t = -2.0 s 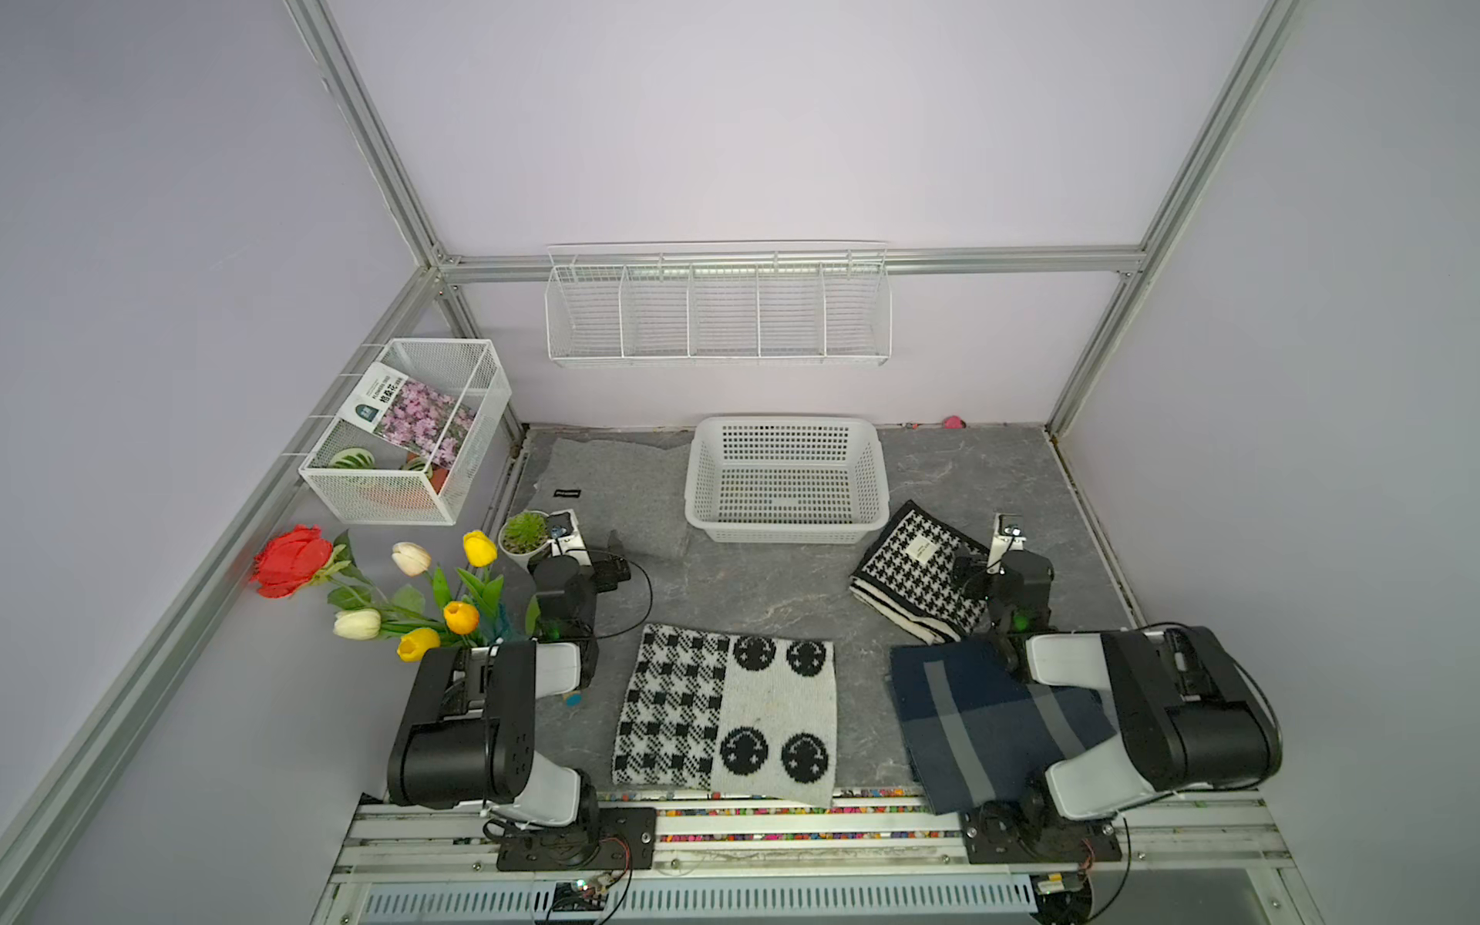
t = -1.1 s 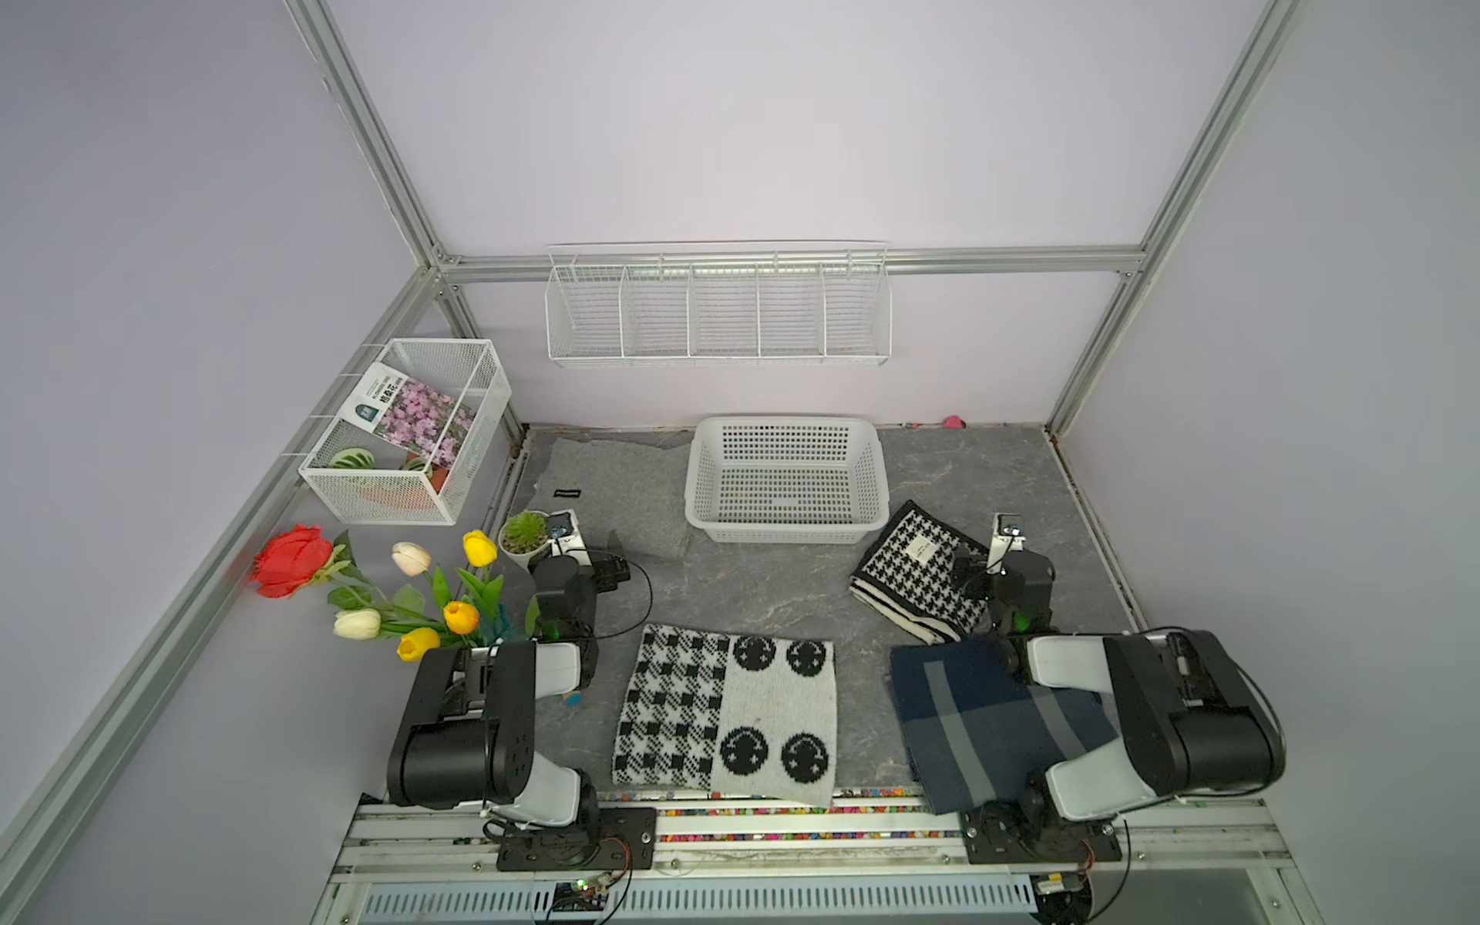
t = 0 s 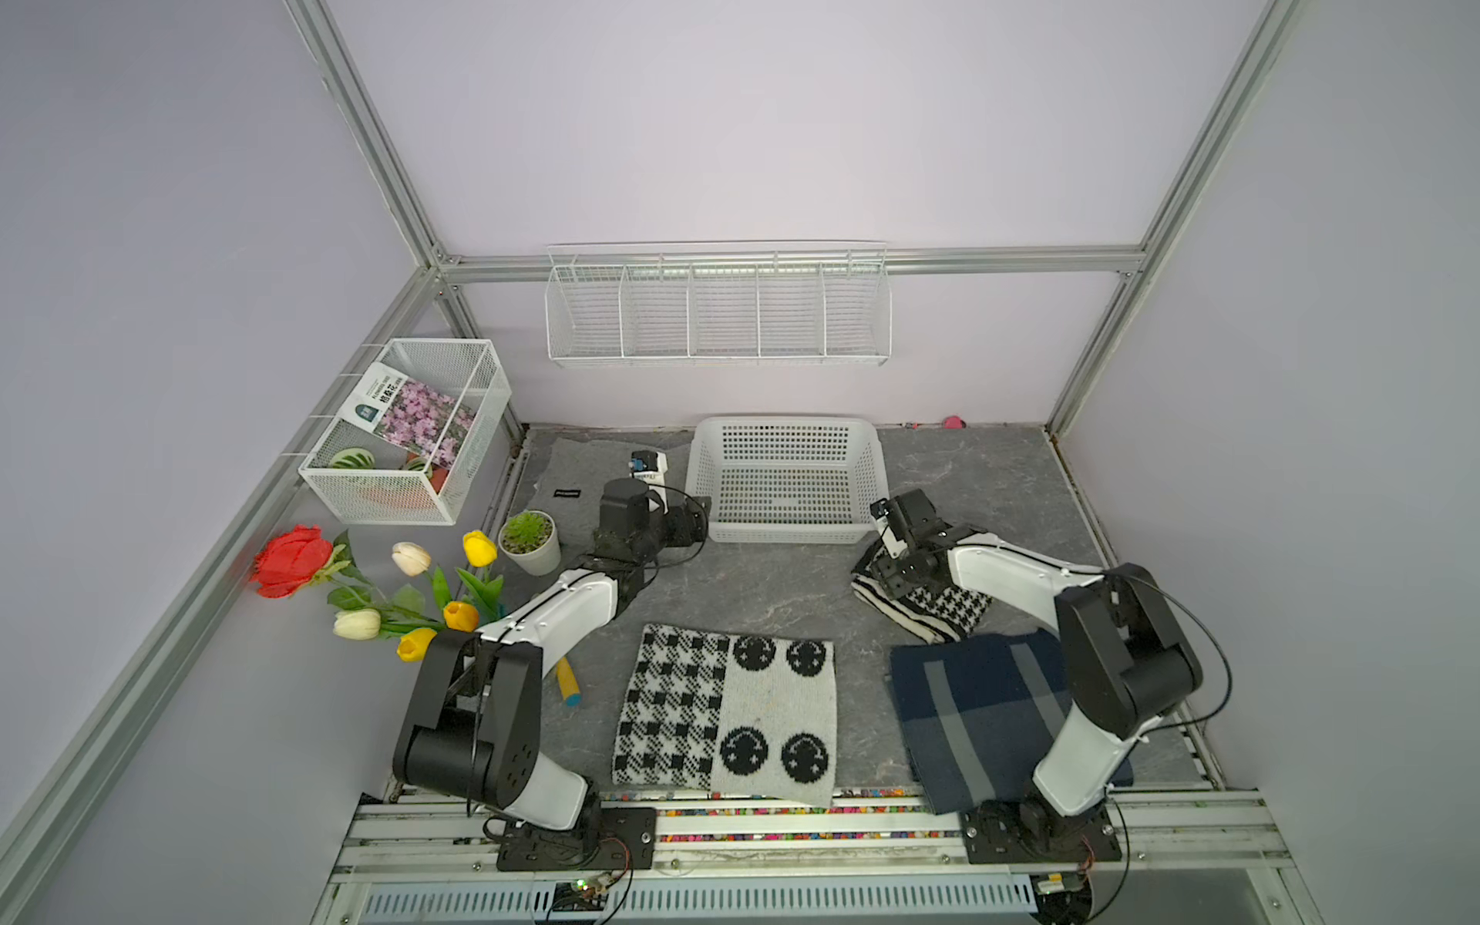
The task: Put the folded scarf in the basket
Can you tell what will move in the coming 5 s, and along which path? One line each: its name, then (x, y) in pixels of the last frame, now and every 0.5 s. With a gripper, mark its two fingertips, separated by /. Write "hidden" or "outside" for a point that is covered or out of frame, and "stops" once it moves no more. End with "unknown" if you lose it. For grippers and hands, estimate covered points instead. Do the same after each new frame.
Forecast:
white plastic basket: (786, 479) (786, 479) (787, 479) (790, 489) (795, 518) (797, 529) stops
black and white scarf with checks and smiley circles: (726, 712) (726, 712) (726, 712) (726, 712) (726, 712) (726, 712) (726, 712) (728, 711) (731, 710) (775, 703) (777, 703)
black houndstooth scarf with white label: (925, 573) (955, 553) (960, 548) stops
robot's left gripper: (668, 504)/(710, 502) (676, 518)/(719, 515) (676, 491)/(718, 486) (691, 508)/(704, 506) (692, 542)/(701, 540) (687, 565)/(704, 561) (672, 572)/(701, 566) (671, 584)/(703, 581) (665, 577)/(697, 576) (676, 614)/(708, 612) (675, 652)/(709, 644)
robot's right gripper: (886, 578)/(920, 561) (924, 540)/(961, 536) (911, 533)/(953, 528) (897, 552)/(940, 544) (871, 591)/(910, 577) (857, 618)/(892, 605) (830, 694)/(864, 679) (796, 691)/(830, 681) (799, 679)/(804, 677) (845, 678)/(852, 676) (847, 682)/(858, 679)

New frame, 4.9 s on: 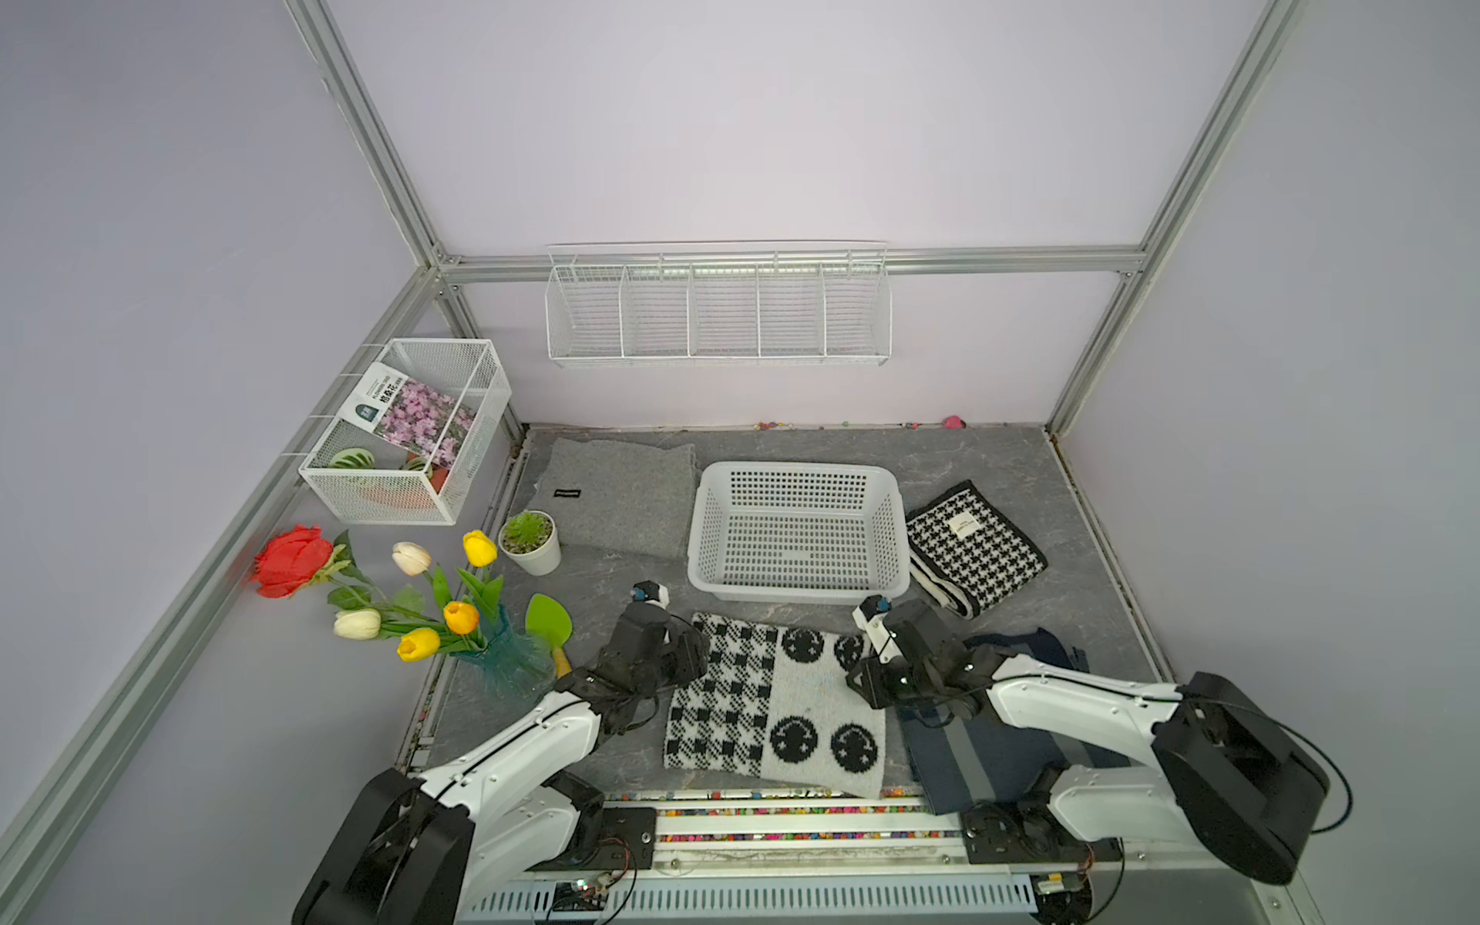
black and white scarf with checks and smiley circles: (777, 703) (775, 703) (775, 703) (773, 708) (775, 711) (783, 714) (793, 705) (803, 653) (813, 560) (805, 548) (798, 537)
robot's left gripper: (674, 650)/(708, 642) (694, 653)/(718, 646) (712, 652)/(714, 651) (702, 657)/(705, 657) (699, 668)/(711, 665) (718, 653)/(721, 653) (732, 650)/(734, 650) (746, 598)/(748, 598) (756, 496)/(759, 495) (744, 486)/(747, 485) (742, 498)/(745, 497)
robot's right gripper: (847, 682)/(857, 679) (846, 688)/(868, 681) (840, 685)/(847, 683) (843, 692)/(874, 682) (840, 690)/(858, 684) (856, 694)/(861, 692) (852, 677)/(856, 674) (864, 634)/(868, 631) (860, 522)/(865, 521) (854, 509)/(859, 508) (852, 521)/(857, 520)

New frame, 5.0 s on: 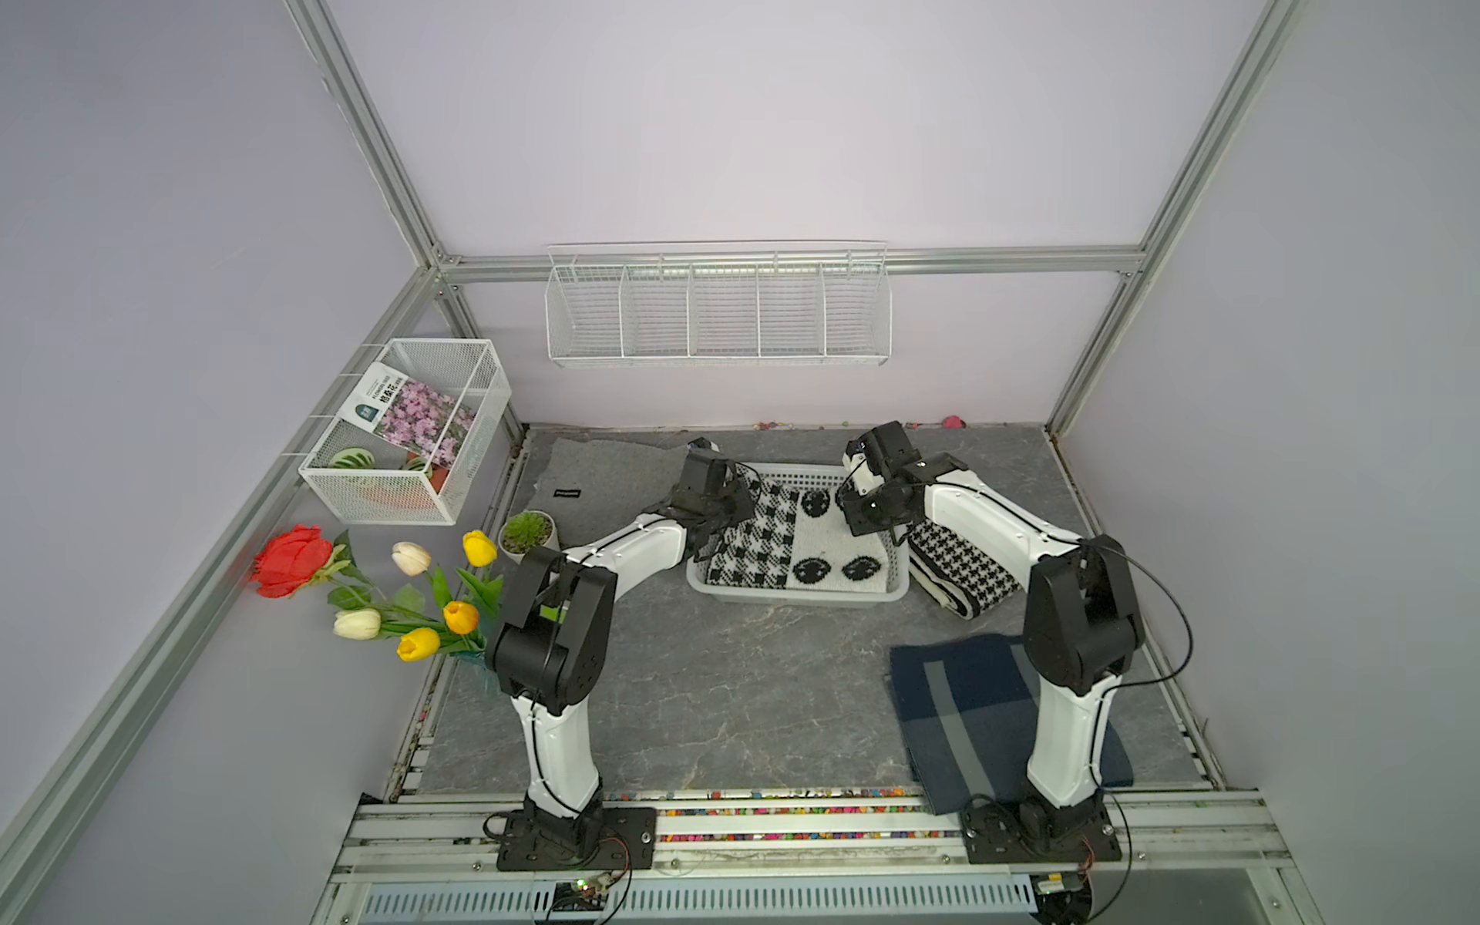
navy scarf with grey stripes: (1006, 719) (1006, 719) (1006, 719) (1006, 719) (1006, 719) (1004, 719) (998, 718) (991, 717) (895, 702) (866, 698) (865, 698)
robot's left gripper: (742, 498)/(745, 497) (728, 505)/(748, 499) (719, 478)/(745, 472) (748, 494)/(769, 490) (747, 499)/(768, 495) (763, 487)/(788, 484) (727, 606)/(751, 607) (722, 604)/(746, 606) (724, 604)/(747, 606) (729, 621)/(754, 622) (738, 666)/(769, 666)
robot's right gripper: (852, 521)/(857, 520) (848, 528)/(868, 523) (862, 498)/(885, 493) (847, 523)/(862, 518) (852, 524)/(867, 519) (852, 602)/(874, 590) (889, 709)/(920, 692) (893, 718)/(923, 706) (794, 699)/(821, 688) (814, 666)/(839, 654) (878, 649)/(906, 639)

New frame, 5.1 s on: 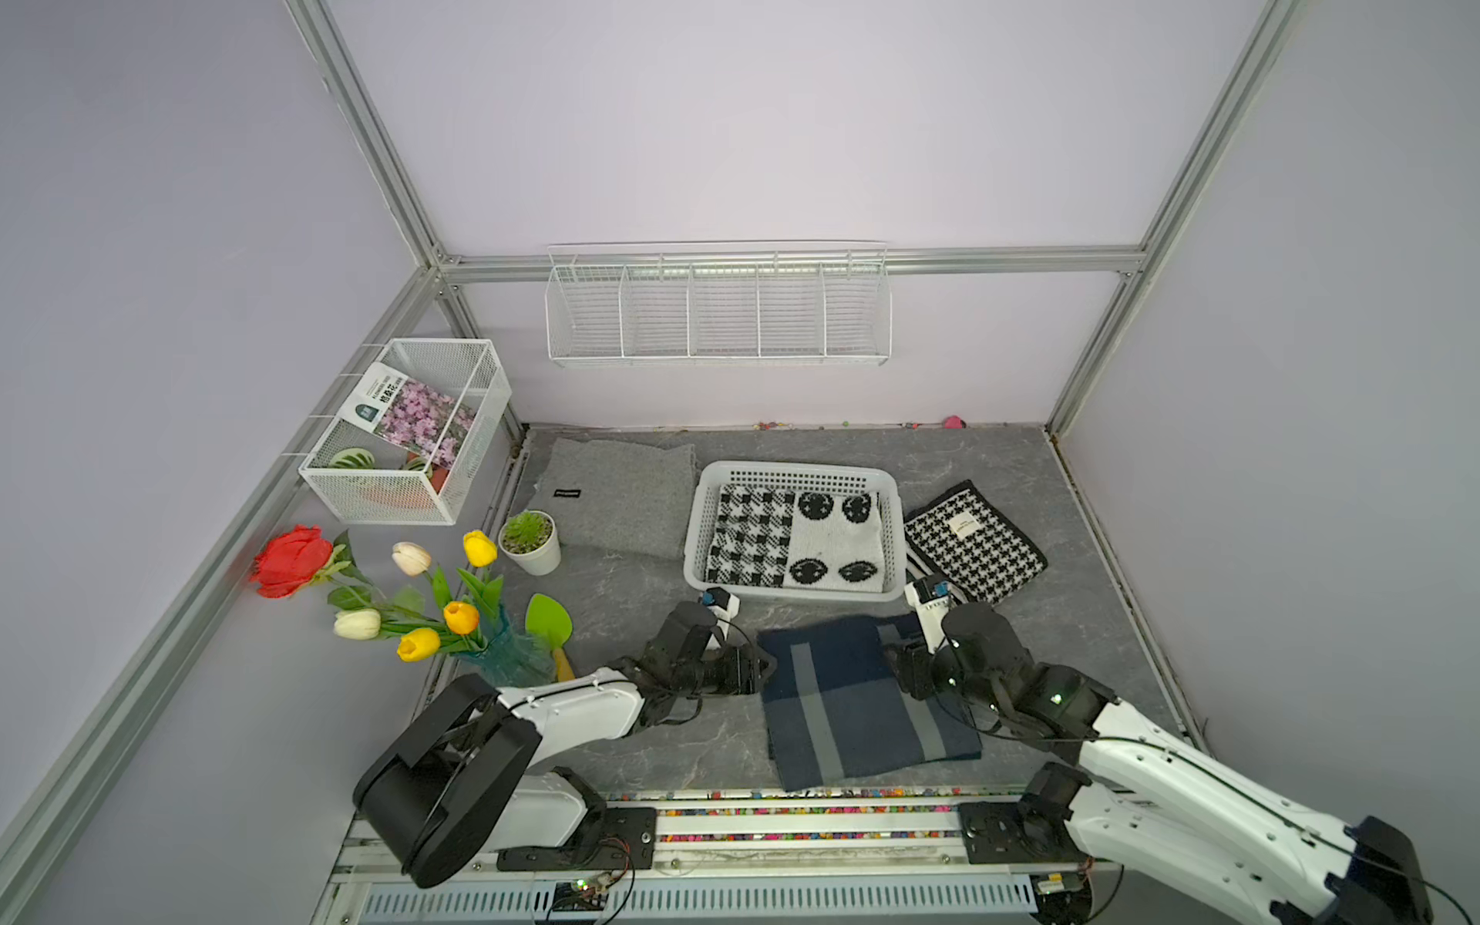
navy scarf with grey stripes: (865, 698) (863, 697) (845, 693) (832, 691) (832, 691) (832, 691) (833, 692) (836, 695) (838, 697) (835, 701) (824, 693)
robot's left gripper: (744, 666)/(774, 666) (791, 675)/(801, 675) (763, 670)/(766, 670) (738, 669)/(762, 669) (736, 668)/(762, 668) (729, 671)/(760, 672) (727, 668)/(766, 669) (714, 669)/(755, 671) (762, 662)/(772, 663) (762, 674)/(766, 674) (763, 658)/(767, 659)
robot's right gripper: (881, 649)/(910, 639) (889, 650)/(919, 641) (900, 645)/(938, 641) (894, 657)/(932, 658) (880, 648)/(916, 649) (884, 649)/(900, 648) (888, 649)/(895, 648) (893, 655)/(899, 655) (894, 657)/(900, 657) (881, 654)/(887, 652) (860, 653)/(865, 650)

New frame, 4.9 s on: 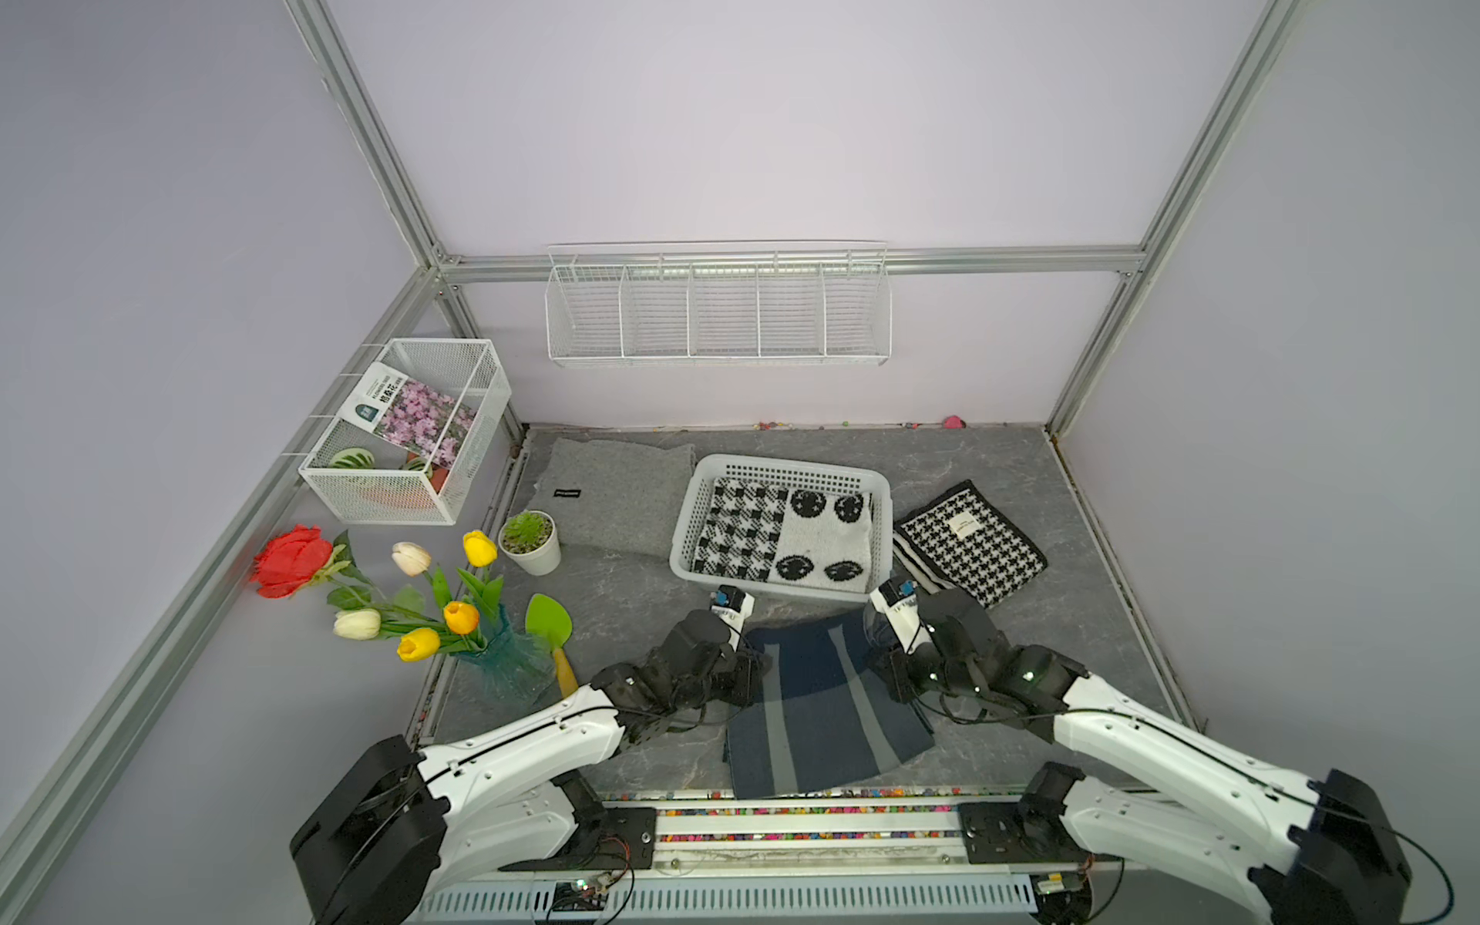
navy scarf with grey stripes: (826, 703) (810, 642) (774, 547) (770, 527) (773, 528) (775, 529) (777, 530) stops
robot's left gripper: (763, 662)/(767, 663) (762, 607)/(766, 608) (740, 487)/(745, 488) (731, 481)/(735, 481) (735, 487)/(739, 486) (721, 489)/(744, 486) (709, 470)/(737, 468) (738, 473)/(760, 472) (743, 492)/(765, 491) (724, 468)/(750, 467) (743, 499)/(769, 500)
robot's right gripper: (865, 660)/(870, 657) (849, 610)/(854, 607) (818, 543)/(823, 541) (822, 517)/(827, 516) (845, 521)/(851, 520) (848, 529)/(854, 527) (853, 525)/(872, 520) (824, 531)/(843, 525) (838, 573)/(851, 568) (847, 559)/(864, 553) (824, 522)/(841, 517)

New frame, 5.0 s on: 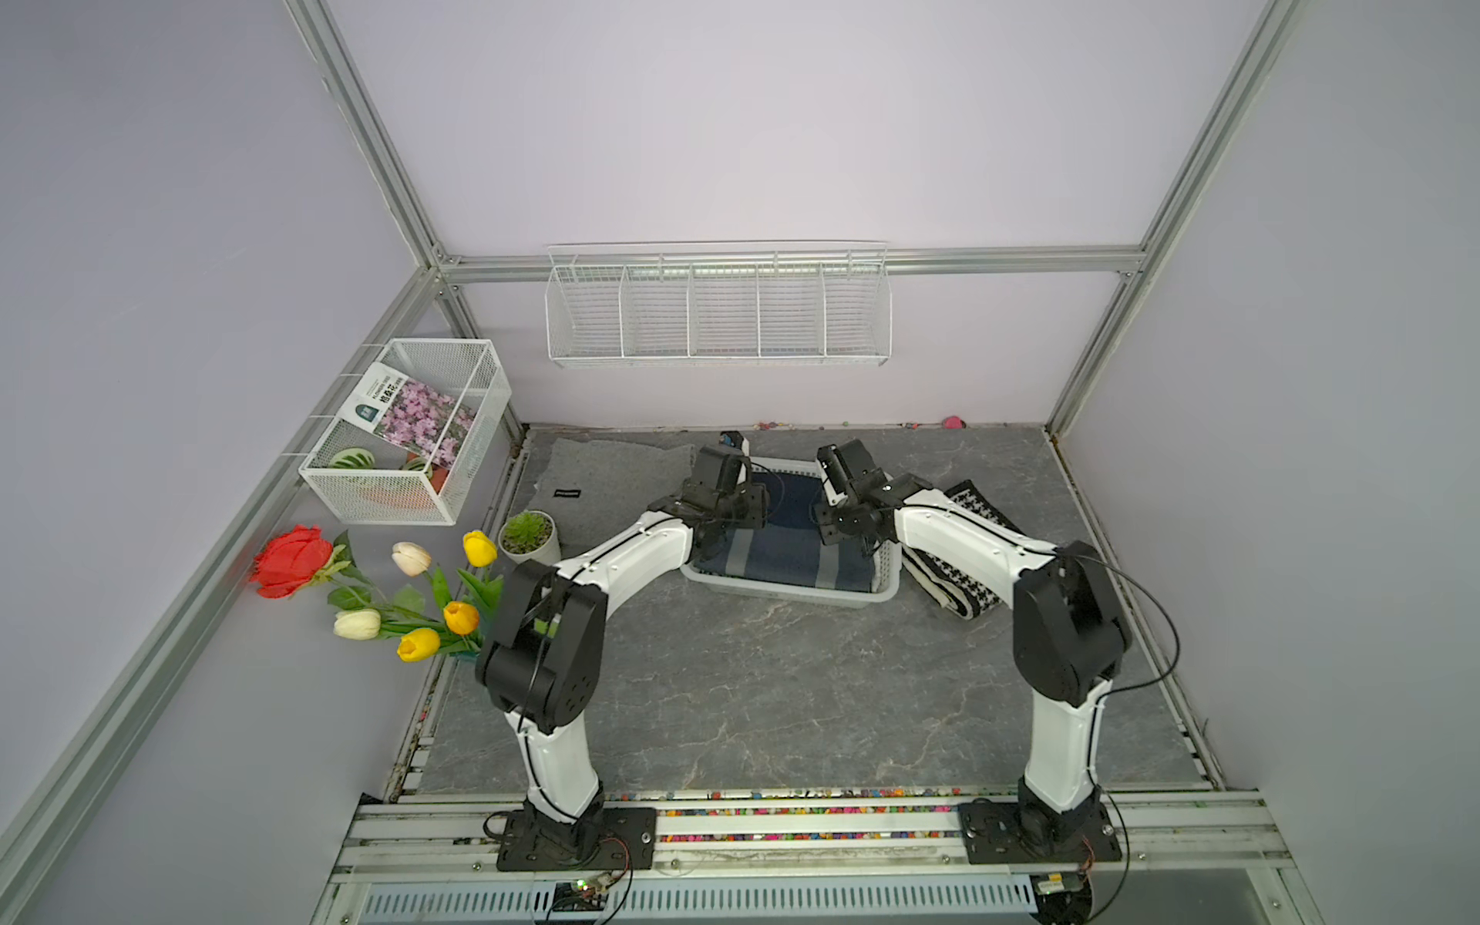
black houndstooth scarf with white label: (971, 546) (971, 546) (971, 546) (971, 546) (971, 546) (971, 546) (971, 546) (970, 548) (969, 553) (960, 590) (939, 624)
robot's left gripper: (743, 499)/(769, 500) (737, 525)/(762, 524) (733, 526)/(758, 525) (727, 525)/(754, 525) (717, 515)/(747, 514) (707, 570)/(737, 568) (713, 564)/(743, 564) stops
robot's right gripper: (824, 522)/(841, 517) (848, 516)/(865, 510) (852, 521)/(867, 515) (863, 509)/(883, 502) (890, 569)/(916, 563) (909, 588)/(939, 584) (907, 594)/(937, 590) (930, 559)/(961, 560) (930, 593)/(948, 592) (918, 630)/(934, 628) (905, 673)/(923, 668)

